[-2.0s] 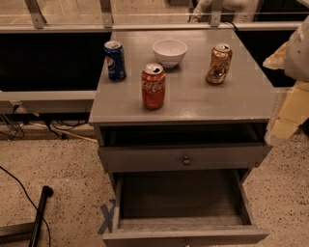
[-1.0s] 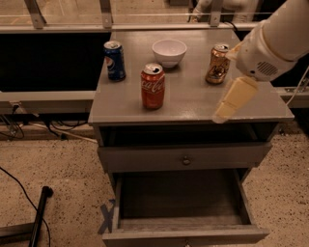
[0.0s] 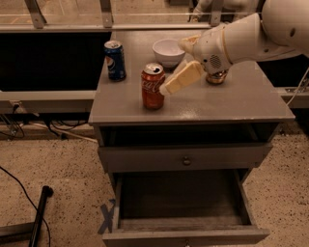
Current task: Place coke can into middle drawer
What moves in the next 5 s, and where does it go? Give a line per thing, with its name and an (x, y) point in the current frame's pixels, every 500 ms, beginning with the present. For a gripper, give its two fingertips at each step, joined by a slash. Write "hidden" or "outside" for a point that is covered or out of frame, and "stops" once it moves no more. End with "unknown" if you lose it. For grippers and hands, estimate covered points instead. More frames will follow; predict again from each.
red Coca-Cola can: (154, 86) (154, 86) (154, 86) (153, 84) (167, 86) (188, 95) (214, 119) (211, 118) (216, 128) (233, 141) (238, 144)
robot gripper: (163, 91)/(179, 43) (146, 92)/(161, 53) (142, 90)/(154, 64) (140, 83)/(148, 69) (154, 84)/(162, 69) (176, 95)/(183, 76) (203, 121)/(208, 98) (199, 121)/(204, 98) (205, 131)/(211, 108) (223, 145)/(227, 122) (229, 149)/(232, 126)

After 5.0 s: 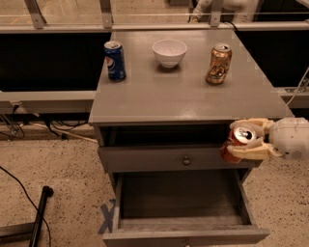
red Coca-Cola can: (238, 144) (242, 156) (248, 171) (244, 175) (236, 185) (232, 191) (230, 193) (226, 194) (221, 194) (218, 195) (217, 196)
robot gripper: (229, 149)/(232, 126) (233, 160)/(238, 139) (239, 174)/(247, 155) (235, 177)/(243, 160) (226, 185)/(236, 170) (222, 191)/(231, 176) (221, 192)/(230, 178) (216, 192)/(226, 179) (211, 193)/(222, 180) (208, 195)/(218, 182) (207, 195)/(217, 182)

